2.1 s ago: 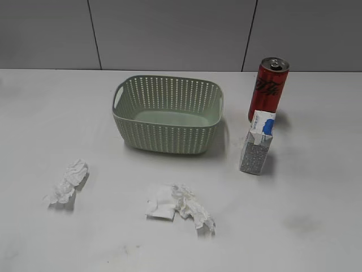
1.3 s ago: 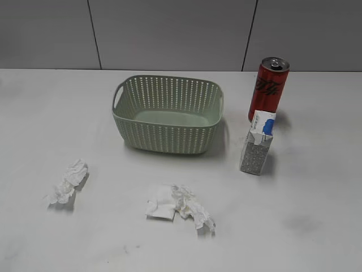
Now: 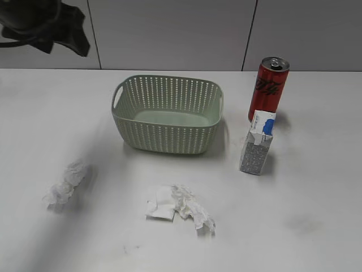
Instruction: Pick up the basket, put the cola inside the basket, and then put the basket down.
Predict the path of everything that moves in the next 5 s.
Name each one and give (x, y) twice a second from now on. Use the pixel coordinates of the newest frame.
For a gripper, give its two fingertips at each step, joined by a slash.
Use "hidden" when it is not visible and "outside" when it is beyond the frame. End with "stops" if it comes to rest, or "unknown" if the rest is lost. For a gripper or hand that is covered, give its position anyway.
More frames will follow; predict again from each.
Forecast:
green plastic basket: (168, 114) (168, 114) (168, 114) (167, 114) (161, 114) (156, 110) (161, 93) (162, 94) (155, 95) (157, 96) (158, 96)
robot's left gripper: (51, 50)/(82, 53) (97, 78)/(124, 84) (106, 104)/(131, 109) (110, 108)/(132, 112) (120, 106)/(120, 106) (111, 103)/(111, 103) (111, 93)/(111, 93) (114, 95)/(114, 95) (101, 95)/(101, 95) (111, 96)/(111, 96) (111, 96)/(111, 96)
robot's right gripper: outside outside outside outside outside outside outside outside (279, 40)/(317, 37) (259, 65)/(294, 65) (256, 82)/(288, 81)

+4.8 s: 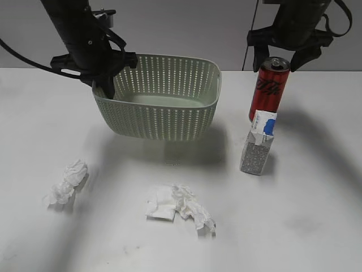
green plastic basket: (158, 96) (158, 96) (161, 93) (162, 91) (161, 91) (159, 91) (156, 90) (156, 90) (156, 90) (156, 90) (158, 94)
red cola can: (268, 91) (270, 87) (279, 69) (237, 25) (186, 50) (167, 70) (151, 69) (144, 81) (149, 92) (149, 92) (151, 96)
robot's right gripper: (258, 73)/(291, 72) (259, 85)/(285, 85) (267, 61)/(294, 61) (233, 13)/(264, 6) (170, 30)/(200, 27) (157, 58)/(191, 56) outside (285, 4)/(324, 0) outside outside outside

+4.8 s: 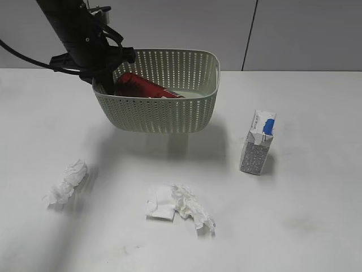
green plastic basket: (157, 90) (160, 100) (163, 110) (164, 114) stops
red cola can: (149, 92) (153, 102) (156, 111) (159, 115) stops
robot's left gripper: (112, 93)/(112, 93) (113, 92)/(113, 92) (120, 104)/(120, 104) (107, 120)/(136, 115) (18, 60)/(52, 57) outside outside outside stops

